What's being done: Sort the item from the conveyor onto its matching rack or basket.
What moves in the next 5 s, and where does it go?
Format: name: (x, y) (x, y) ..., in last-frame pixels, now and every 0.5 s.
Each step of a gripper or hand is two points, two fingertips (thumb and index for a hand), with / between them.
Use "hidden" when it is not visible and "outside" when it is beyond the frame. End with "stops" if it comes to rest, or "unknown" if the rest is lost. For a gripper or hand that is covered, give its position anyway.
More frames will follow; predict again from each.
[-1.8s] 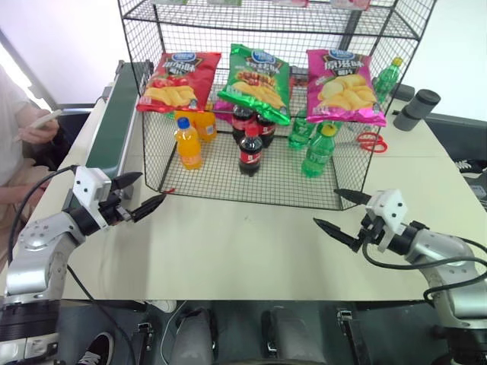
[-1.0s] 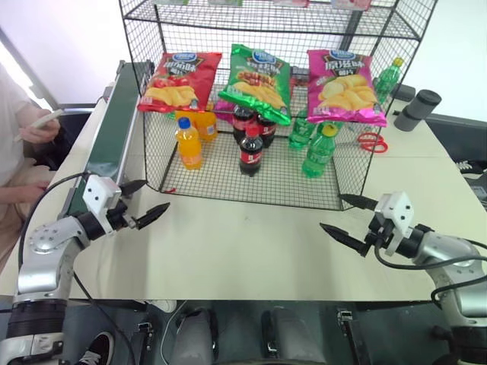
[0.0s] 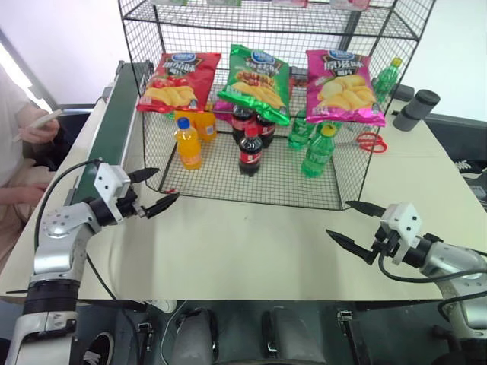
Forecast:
green chip bag: (257, 83) (257, 83) (257, 83) (247, 85) (162, 105) (43, 70) (113, 70) (129, 74) (126, 79) (122, 86) (119, 96)
left gripper: (161, 169)/(180, 193) (162, 172)/(182, 196) (163, 174)/(183, 198) (164, 176)/(183, 200) (163, 173)/(183, 196) (164, 171)/(183, 195) (161, 176)/(181, 199) (162, 181)/(182, 203) (161, 187)/(181, 209) (153, 188)/(174, 210) (118, 204)/(151, 222)
right gripper: (345, 202)/(326, 230) (345, 201)/(325, 229) (343, 199)/(324, 228) (342, 199)/(323, 227) (342, 196)/(322, 224) (340, 194)/(320, 222) (337, 191)/(318, 220) (334, 190)/(315, 219) (331, 189)/(314, 218) (321, 189)/(305, 220) (290, 186)/(278, 218)
hand on the left: (47, 184)/(45, 197) (28, 133)/(25, 129) (97, 81)/(99, 69) (213, 56)/(222, 48) (156, 71)/(158, 2) (17, 14)/(32, 17) (118, 61)/(125, 53) (141, 80)/(149, 71) (100, 103)/(106, 88) (55, 153)/(60, 155) (40, 179)/(45, 193)
hand on the right: (49, 113)/(59, 125) (55, 111)/(63, 124) (61, 112)/(69, 124) (63, 121)/(72, 130) (63, 120)/(73, 129) (51, 129)/(59, 138) (53, 122)/(61, 130) (51, 126)/(60, 134) (50, 125)/(59, 133) (48, 118)/(57, 129) (48, 115)/(56, 127)

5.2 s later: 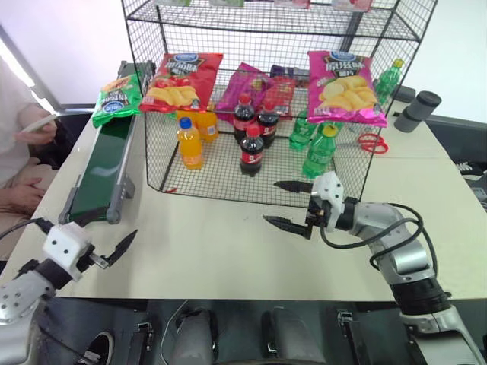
green chip bag: (118, 100) (113, 111) (106, 123) (101, 137) (96, 152) (91, 167) (86, 184) (81, 200) (93, 170) (142, 215) (208, 209)
left gripper: (97, 216)/(138, 230) (75, 223)/(112, 246) (56, 216)/(83, 244) (45, 207)/(72, 235) (52, 203)/(78, 232) (59, 200)/(85, 228) (67, 197)/(88, 224) (76, 198)/(88, 218) (82, 185)/(88, 193) (140, 217)/(129, 219) (188, 211)/(176, 207)
right gripper: (273, 183)/(263, 216) (259, 192)/(253, 226) (255, 194)/(248, 229) (249, 201)/(244, 237) (247, 200)/(243, 236) (247, 199)/(242, 235) (248, 197)/(243, 233) (249, 196)/(243, 233) (250, 195)/(243, 232) (280, 189)/(280, 218) (287, 212)/(300, 237)
hand on the left: (41, 179)/(46, 192) (38, 183)/(43, 197) (37, 185)/(41, 198) (37, 186)/(40, 198) (37, 194)/(36, 206) (37, 198)/(34, 210) (37, 199)/(34, 211) (37, 199)/(34, 211) (37, 198)/(34, 211) outside outside

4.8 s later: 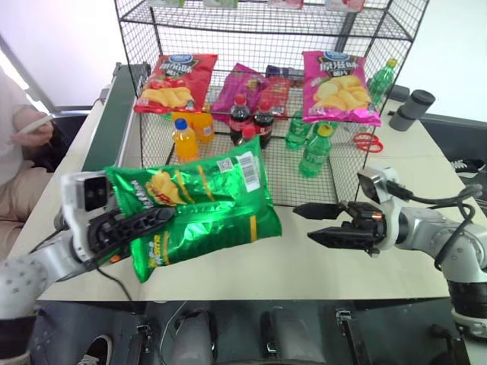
green chip bag: (195, 208) (228, 211) (233, 215) (240, 217) (243, 210) (256, 149) (268, 89) (266, 72) (268, 74) (266, 75) (263, 76)
left gripper: (175, 211)/(163, 208) (208, 211)/(195, 206) (213, 214)/(201, 209) (219, 213)/(207, 208) (201, 214)/(185, 200) (190, 186)/(192, 189) (179, 157)/(199, 178) (181, 155)/(205, 173) (182, 155)/(208, 176) stops
right gripper: (292, 211)/(307, 234) (279, 214)/(289, 242) (266, 229)/(269, 248) (266, 233)/(264, 240) (267, 229)/(266, 233) (280, 164)/(282, 162) (294, 99)/(297, 91) (289, 86)/(292, 78) (289, 87)/(292, 80) (282, 83)/(287, 76) (274, 79)/(279, 70)
hand on the left: outside outside outside outside (30, 212)/(24, 227) (24, 223)/(18, 235) (17, 234)/(13, 243) (18, 233)/(14, 243) (19, 229)/(14, 241) (17, 234)/(12, 245) (14, 241)/(9, 251)

